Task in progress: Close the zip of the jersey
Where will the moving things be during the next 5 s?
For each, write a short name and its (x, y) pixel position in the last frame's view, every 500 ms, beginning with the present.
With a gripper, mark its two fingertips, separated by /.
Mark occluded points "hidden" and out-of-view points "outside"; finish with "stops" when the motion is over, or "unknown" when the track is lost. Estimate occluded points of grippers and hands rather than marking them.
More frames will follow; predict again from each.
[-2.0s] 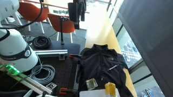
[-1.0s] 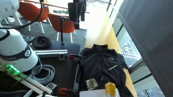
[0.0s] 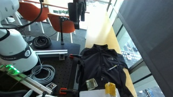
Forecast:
gripper: (78, 29)/(83, 22) (78, 29)/(83, 22) (78, 29)/(83, 22) (78, 29)/(83, 22) (84, 34)/(88, 26) (99, 42)/(100, 33) (105, 56)/(105, 45) (110, 65)/(109, 53) (107, 69)/(105, 58) (104, 74)/(102, 63) (107, 80)/(104, 69)

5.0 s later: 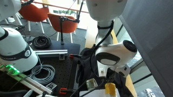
gripper: (107, 80)/(104, 69) (106, 81)/(104, 70) (103, 80)/(102, 70) (102, 81)/(100, 71) (104, 81)/(102, 70) (104, 80)/(102, 70) (104, 80)/(102, 70) (103, 81)/(102, 71) (103, 79)/(102, 73) (102, 76)/(102, 76) (103, 76)/(103, 76)

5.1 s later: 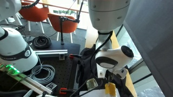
gripper: (103, 76)/(103, 76) (105, 74)/(105, 74) (103, 69)/(103, 68) (102, 64)/(102, 64) (102, 60)/(101, 60) (102, 56)/(102, 56) (103, 53)/(103, 53) (103, 50)/(103, 50) (102, 48)/(102, 48) (101, 45)/(101, 45) (101, 44)/(101, 44)

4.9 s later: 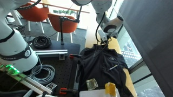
gripper: (101, 44)/(101, 44) (101, 44)/(101, 44) (101, 44)/(101, 44) (100, 45)/(100, 45) (99, 47)/(99, 47) (100, 49)/(100, 49) (98, 55)/(97, 51) (99, 54)/(96, 46) (98, 56)/(95, 46) (102, 56)/(99, 45) (108, 52)/(103, 41)

